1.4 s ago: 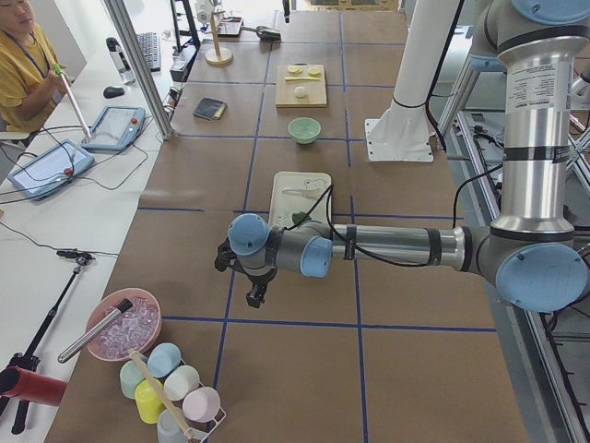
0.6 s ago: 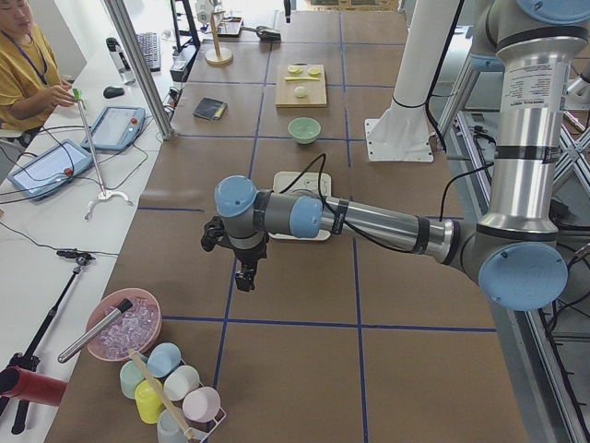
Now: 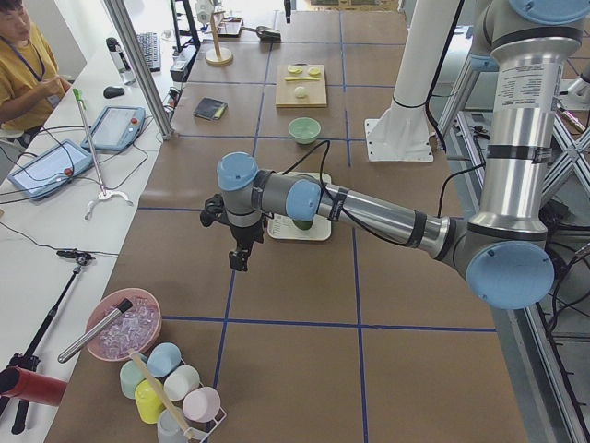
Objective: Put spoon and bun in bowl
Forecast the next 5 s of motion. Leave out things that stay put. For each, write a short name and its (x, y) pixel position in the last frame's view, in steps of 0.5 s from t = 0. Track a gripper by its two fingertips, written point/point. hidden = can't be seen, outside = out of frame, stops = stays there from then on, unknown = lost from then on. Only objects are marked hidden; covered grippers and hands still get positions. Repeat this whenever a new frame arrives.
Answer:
white spoon: hidden hidden hidden (302, 192) (302, 192) (301, 170) (299, 143) (297, 116) (296, 122) (294, 128) hidden
robot's left gripper: (245, 265)/(260, 239) (264, 212)/(278, 191) (279, 191)/(287, 172) (290, 197)/(295, 179) (293, 197)/(296, 187) (293, 181)/(294, 177) (287, 137)/(287, 134) (287, 118)/(288, 114) (287, 121)/(289, 115) (281, 136)/(287, 120) (280, 145)/(286, 129)
robot's right gripper: (291, 27)/(290, 21) (291, 27)/(289, 21) (290, 28)/(289, 23) (291, 31)/(289, 25) (291, 31)/(289, 26) (291, 31)/(289, 26) (290, 32)/(288, 26) (291, 37)/(289, 31) (292, 47)/(291, 42) (295, 67)/(295, 63) (306, 90)/(307, 85)

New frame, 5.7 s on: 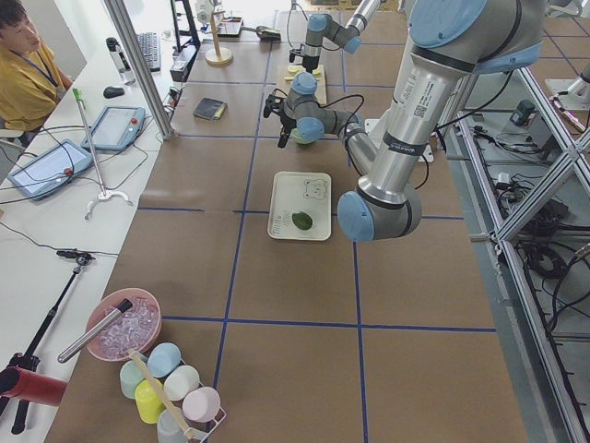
robot's left gripper: (281, 146)/(286, 129) (281, 145)/(286, 127) (281, 144)/(286, 126) (278, 147)/(285, 129) (272, 150)/(280, 132) (271, 150)/(279, 131) (263, 165)/(273, 147) (234, 209)/(252, 192) (219, 259)/(240, 237) (240, 284)/(256, 258) (245, 294)/(261, 267)
robot's right gripper: (306, 97)/(307, 89) (303, 95)/(304, 91) (302, 92)/(303, 91) (305, 102)/(305, 101) (314, 116)/(314, 115) (314, 120)/(315, 117) (308, 100)/(309, 95) (292, 57)/(291, 49) (289, 23)/(286, 16) (298, 13)/(294, 7) (301, 15)/(297, 9)

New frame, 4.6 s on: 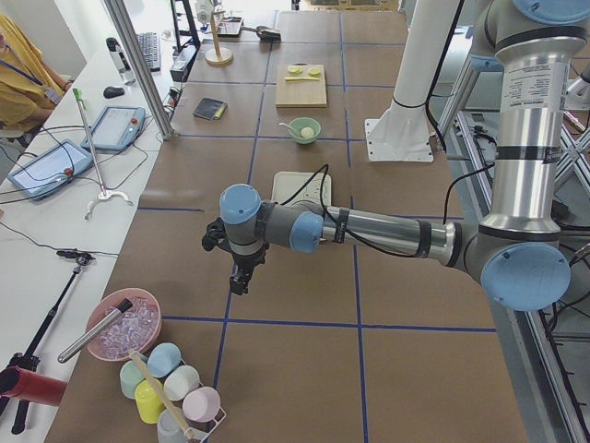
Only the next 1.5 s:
robot's left gripper: (244, 289)/(260, 263) (244, 295)/(259, 268) (244, 308)/(257, 277) (244, 309)/(256, 278)

